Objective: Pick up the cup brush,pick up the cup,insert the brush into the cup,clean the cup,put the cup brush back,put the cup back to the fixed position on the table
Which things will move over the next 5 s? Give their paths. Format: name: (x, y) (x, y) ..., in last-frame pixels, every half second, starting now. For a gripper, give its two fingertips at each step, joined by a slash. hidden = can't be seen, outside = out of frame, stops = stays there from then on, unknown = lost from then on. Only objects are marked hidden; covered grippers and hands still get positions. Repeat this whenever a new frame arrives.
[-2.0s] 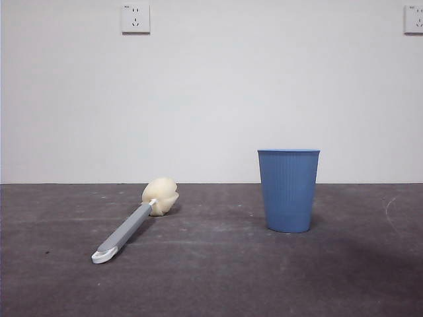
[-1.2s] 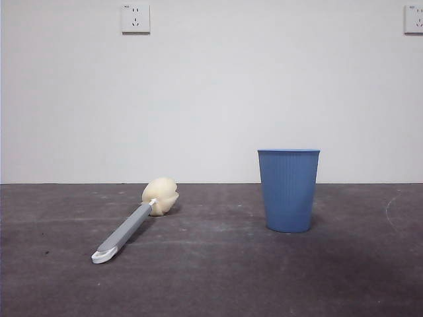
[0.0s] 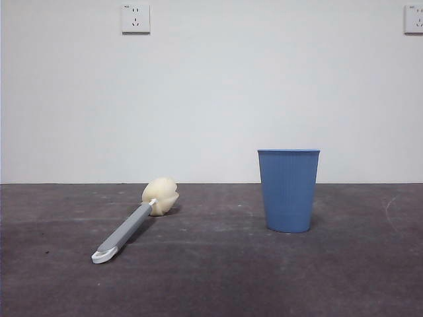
cup brush with grey handle and sponge head: (137, 219) (137, 219) (137, 219) (137, 219) (137, 219) (137, 219) (138, 219) (154, 220) (149, 196) (116, 91) (95, 62)
left gripper: outside outside outside (84, 151)/(149, 148) (82, 203)/(151, 211) (90, 238)/(156, 248) (100, 247)/(150, 256) (114, 244)/(131, 252) (102, 215)/(119, 225) (51, 102)/(65, 111) (11, 69)/(22, 75)
right gripper: outside outside outside outside outside outside outside outside outside (333, 115)/(384, 155) (297, 179)/(349, 199)

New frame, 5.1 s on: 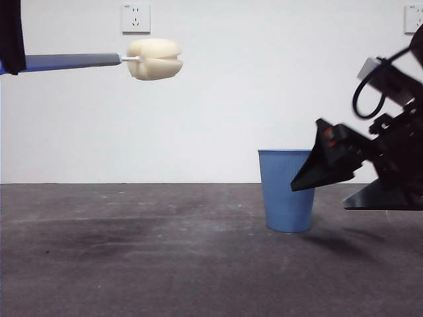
cup brush with grey handle and sponge head: (93, 60) (93, 61) (93, 61) (98, 63) (118, 77) (138, 105) (159, 114) (178, 145) (131, 132) (154, 139) (145, 137)
blue ribbed cup: (289, 190) (289, 190) (288, 187) (284, 169) (306, 121) (330, 116) (308, 129) (283, 142) (279, 139) (270, 135) (270, 134)
left gripper: (7, 67)/(17, 73) (7, 67)/(17, 73) (6, 67)/(16, 74) (2, 69)/(9, 75) (0, 79)/(1, 86) (2, 106)/(7, 113) (31, 116)/(39, 124) (82, 151)/(91, 158) outside (29, 138)/(35, 145) (43, 155)/(52, 162)
right gripper: (291, 188)/(344, 205) (265, 204)/(315, 212) (258, 194)/(300, 200) (255, 184)/(297, 187) (299, 154)/(329, 137) (347, 156)/(347, 137) (333, 168)/(317, 139) (311, 182)/(293, 150) (305, 180)/(288, 148) (296, 178)/(280, 145) (293, 179)/(282, 146)

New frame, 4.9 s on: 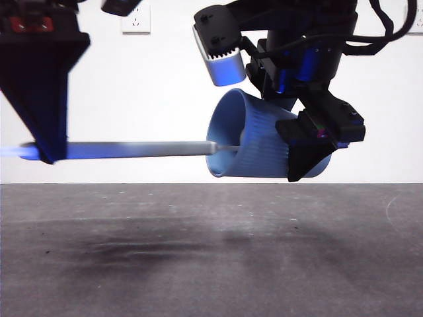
cup brush with grey handle and sponge head: (159, 149) (93, 93) (100, 122) (131, 192) (124, 209) (123, 213) stops
blue ribbed cup: (266, 135) (289, 127) (315, 15) hidden hidden hidden hidden (287, 53) (268, 155) (271, 186) (272, 191)
left gripper: (43, 155)/(52, 162) outside (42, 147)/(57, 155) (87, 218)/(102, 224) (83, 236)/(101, 241) (83, 238)/(105, 242) (60, 227)/(125, 224) (63, 154)/(124, 143) outside outside outside
right gripper: (291, 181)/(277, 147) (298, 171)/(300, 145) outside outside outside outside outside (253, 55)/(314, 63) (241, 169)/(293, 171) (244, 201)/(294, 202) (243, 226)/(298, 223)

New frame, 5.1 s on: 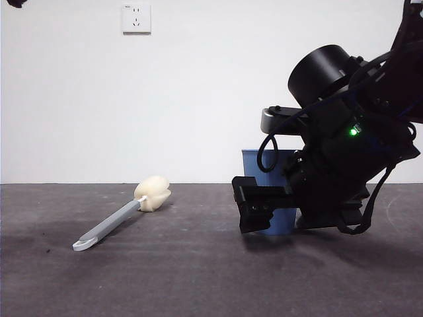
right gripper: (243, 229)/(298, 225) (287, 185)/(348, 196) (334, 64)/(399, 114) outside outside outside outside outside outside outside outside

